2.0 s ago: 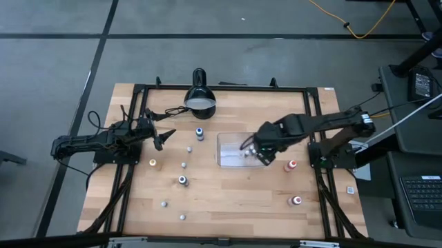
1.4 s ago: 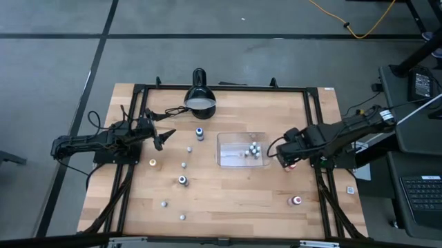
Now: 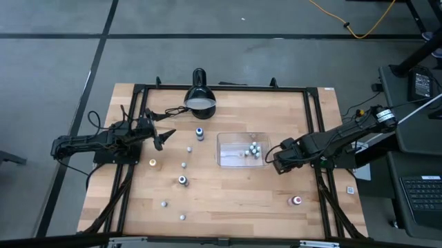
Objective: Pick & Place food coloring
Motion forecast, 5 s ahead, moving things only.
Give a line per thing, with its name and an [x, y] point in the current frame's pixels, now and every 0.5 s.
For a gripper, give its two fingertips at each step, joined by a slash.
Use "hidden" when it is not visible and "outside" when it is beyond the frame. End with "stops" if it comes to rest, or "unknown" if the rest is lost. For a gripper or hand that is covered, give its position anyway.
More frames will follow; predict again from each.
robot's right gripper: [285, 167]/[295, 163] [288, 166]/[293, 164] [294, 162]/[299, 159] [283, 151]/[288, 148] [255, 135]/[260, 132] [237, 135]/[242, 133] [233, 140]/[238, 137] [230, 142]/[234, 139] [225, 144]/[229, 141] [224, 144]/[230, 139] [226, 142]/[234, 136]

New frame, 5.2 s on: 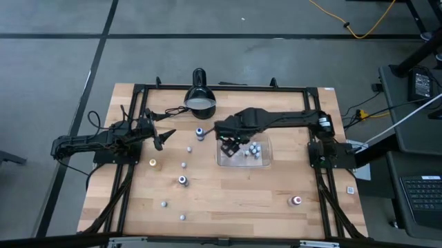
robot's right gripper: [234, 145]/[243, 137] [252, 165]/[266, 155] [274, 186]/[288, 177] [284, 198]/[299, 191] [287, 203]/[300, 197] [290, 203]/[298, 199] [291, 200]/[296, 197] [278, 181]/[283, 177] [251, 160]/[256, 156] [238, 149]/[243, 145] [228, 152]/[234, 149]

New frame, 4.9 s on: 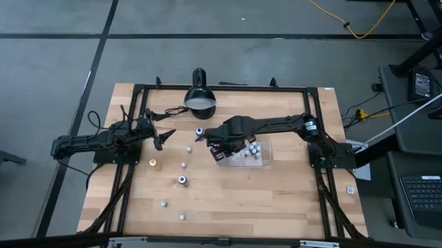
robot's right gripper: [229, 152]/[235, 150] [226, 150]/[231, 148] [225, 152]/[230, 149] [223, 152]/[231, 149] [222, 149]/[233, 142] [232, 158]/[242, 144] [254, 154]/[256, 136] [266, 134]/[272, 119] [269, 126]/[276, 113] [277, 113]/[286, 102] [278, 114]/[288, 104]

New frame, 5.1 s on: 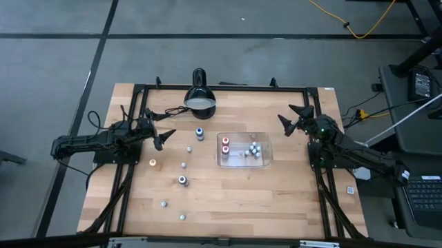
robot's left gripper: [171, 115]/[176, 129] [171, 115]/[176, 129] [171, 115]/[176, 129] [170, 114]/[175, 127] [170, 116]/[171, 129] [161, 101]/[165, 112] [169, 107]/[178, 115] [169, 123]/[182, 126] [177, 135]/[190, 141] [180, 138]/[192, 147] [181, 141]/[193, 150]

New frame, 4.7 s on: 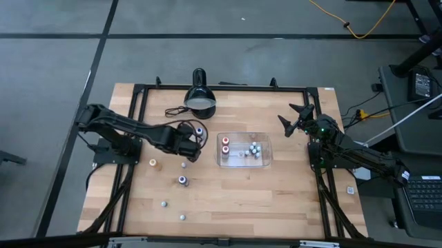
robot's left gripper: [180, 139]/[193, 148] [182, 144]/[194, 154] [184, 144]/[195, 154] [186, 145]/[196, 155] [187, 146]/[195, 153] [189, 146]/[195, 153] [189, 147]/[195, 152] [189, 148]/[192, 151] [190, 148]/[192, 150] [191, 148]/[192, 150] [194, 147]/[196, 149]

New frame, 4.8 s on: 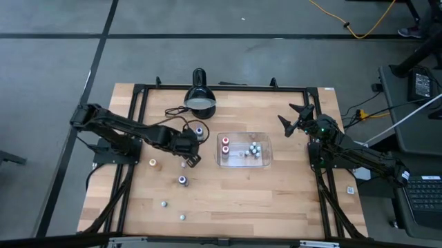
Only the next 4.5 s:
robot's left gripper: [192, 149]/[194, 151] [197, 147]/[198, 149] [214, 147]/[215, 150] [236, 149]/[237, 151] [248, 153]/[249, 155] [251, 155]/[252, 157] [252, 151]/[253, 154] [251, 152]/[251, 155] [251, 156]/[251, 158] [251, 155]/[251, 159]

